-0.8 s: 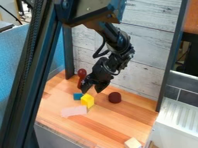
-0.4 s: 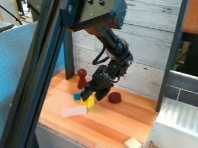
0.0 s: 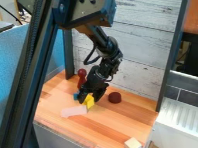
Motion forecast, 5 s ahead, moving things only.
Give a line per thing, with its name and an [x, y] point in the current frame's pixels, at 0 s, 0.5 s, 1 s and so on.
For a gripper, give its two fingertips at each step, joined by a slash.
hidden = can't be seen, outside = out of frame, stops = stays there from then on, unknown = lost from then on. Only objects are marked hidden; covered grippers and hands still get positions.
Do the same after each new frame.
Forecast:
yellow cube: [88, 101] [87, 101] [87, 101] [86, 103] [95, 103] [116, 100] [123, 109] [123, 116] [126, 125] [128, 130] [128, 133]
black robot gripper: [81, 103]/[95, 102] [80, 102]/[94, 100] [80, 101]/[92, 99] [81, 102]/[90, 100] [89, 103]/[99, 101] [110, 99]/[121, 99] [118, 106]/[130, 109] [117, 112]/[130, 117] [120, 120]/[133, 127] [123, 124]/[136, 132] [123, 126]/[138, 133]

